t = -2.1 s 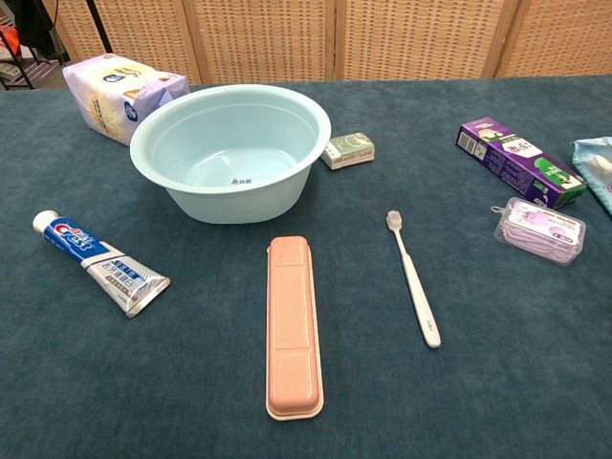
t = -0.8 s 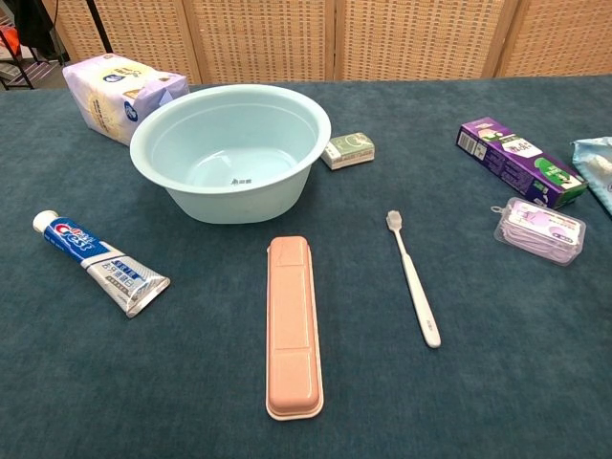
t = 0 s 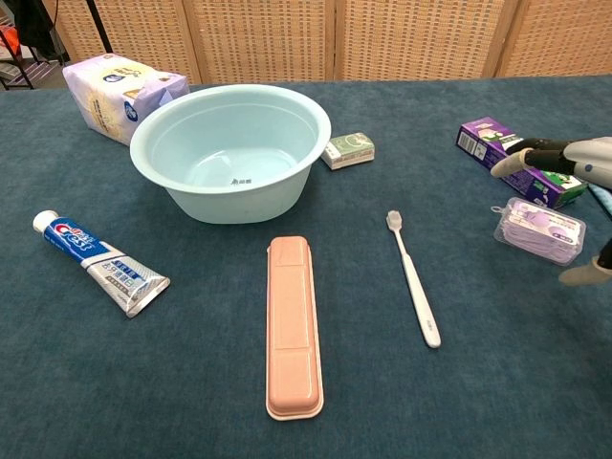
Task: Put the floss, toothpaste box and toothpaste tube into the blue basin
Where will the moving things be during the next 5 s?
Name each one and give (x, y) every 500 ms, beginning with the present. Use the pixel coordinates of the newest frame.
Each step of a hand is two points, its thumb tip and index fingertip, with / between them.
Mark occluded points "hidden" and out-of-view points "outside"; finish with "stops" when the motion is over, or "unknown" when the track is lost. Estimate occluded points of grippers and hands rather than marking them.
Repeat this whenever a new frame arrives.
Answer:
clear dental floss box: (540, 231) (540, 231) (540, 231) (540, 231) (542, 232) (553, 239) (566, 242) (551, 199) (489, 162) (417, 132) (339, 128)
right robot hand: (561, 278)/(493, 173) (557, 258)/(496, 172) (578, 258)/(519, 178) (581, 269)/(523, 190) (573, 277)/(521, 202) (574, 268)/(535, 209) (586, 268)/(548, 212) (574, 226)/(533, 169) (511, 191)/(470, 133) (439, 160)/(400, 104) (360, 154)/(325, 101)

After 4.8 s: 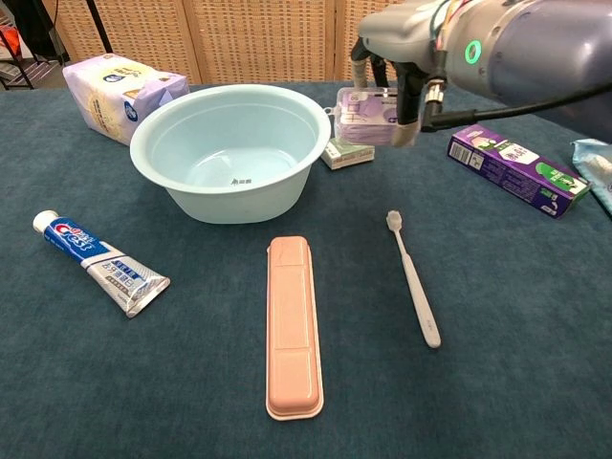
clear dental floss box: (375, 117) (302, 138) (253, 150) (242, 154) (260, 163) (267, 166) stops
right robot hand: (397, 143)/(361, 89) (323, 163)/(289, 112) (274, 171)/(241, 123) (261, 172)/(223, 122) (278, 164)/(232, 111) (340, 149)/(293, 88) (473, 173)/(424, 93) (582, 220)/(534, 126) (584, 224)/(527, 124) (553, 190)/(503, 98) (546, 164)/(510, 91)

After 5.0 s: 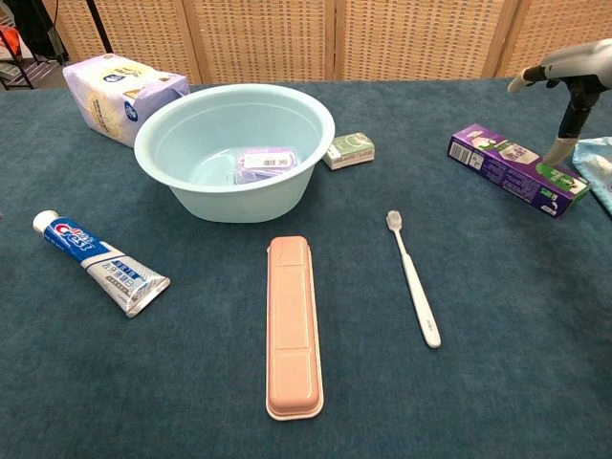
purple toothpaste box: (518, 170) (518, 170) (518, 170) (518, 170) (518, 169) (520, 167) (524, 163) (530, 152) (529, 126) (494, 93) (400, 94)
left robot hand: outside (0, 306)/(11, 223) (0, 306)/(13, 222) (0, 306)/(16, 222) (0, 306)/(17, 221) (0, 302)/(15, 217) (0, 293)/(10, 208) (0, 287)/(7, 201) (0, 286)/(8, 201) (0, 285)/(9, 199) outside
right robot hand: (546, 164)/(510, 91) (549, 175)/(515, 107) (548, 189)/(517, 124) (549, 202)/(521, 139) (552, 206)/(526, 145) (555, 200)/(535, 148) (560, 192)/(540, 140) (566, 179)/(549, 126) (566, 154)/(551, 100) (531, 123)/(513, 67) (439, 125)/(419, 71)

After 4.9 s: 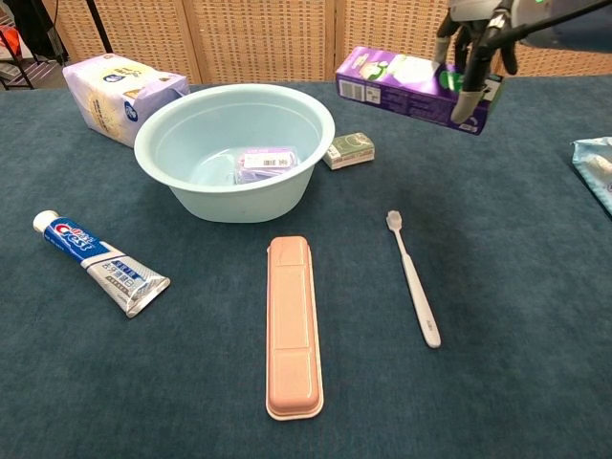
purple toothpaste box: (419, 90) (324, 110) (285, 125) (260, 140) (265, 150) stops
left robot hand: outside outside outside (0, 277)/(1, 191) (0, 277)/(2, 191) outside (0, 282)/(9, 196) (0, 283)/(12, 197) (0, 287)/(22, 202) (0, 280)/(39, 193) (0, 277)/(57, 195)
right robot hand: (457, 120)/(437, 69) (365, 142)/(346, 81) (330, 159)/(309, 96) (308, 171)/(286, 109) (296, 162)/(275, 109) (313, 132)/(289, 71) (410, 115)/(379, 26) (553, 140)/(518, 36) outside outside outside

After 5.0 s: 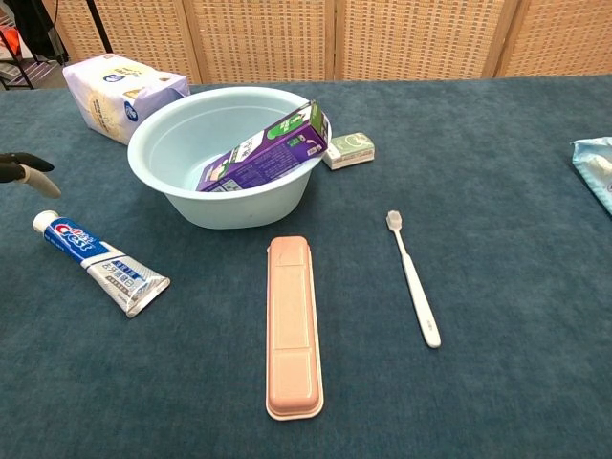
purple toothpaste box: (264, 154) (264, 154) (264, 154) (264, 154) (265, 152) (270, 141) stops
Crest toothpaste tube: (101, 262) (99, 263) (96, 265) (97, 258) (109, 212) (118, 142) (130, 137) (146, 146) (149, 115) (151, 98) (170, 106)
light blue basin: (229, 157) (229, 157) (229, 157) (229, 157) (231, 155) (239, 145) stops
left robot hand: (0, 277)/(57, 195) (27, 281)/(79, 219) (51, 280)/(93, 240) (65, 259)/(86, 234) (83, 210)/(98, 186) (99, 140)/(110, 112) (110, 134)/(122, 106) (127, 145)/(139, 116) (134, 118)/(143, 86) (136, 103)/(142, 71) (156, 114)/(164, 83)

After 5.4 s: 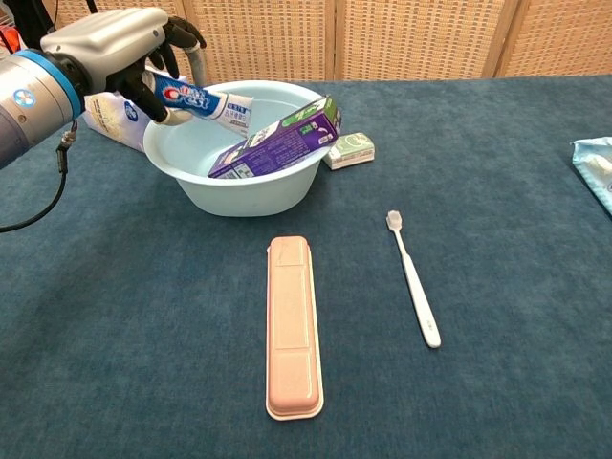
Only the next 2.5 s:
Crest toothpaste tube: (197, 101) (198, 142) stops
left robot hand: (190, 116)/(200, 84) (186, 122)/(208, 37) (92, 150)/(131, 67) (0, 182)/(57, 100) outside outside

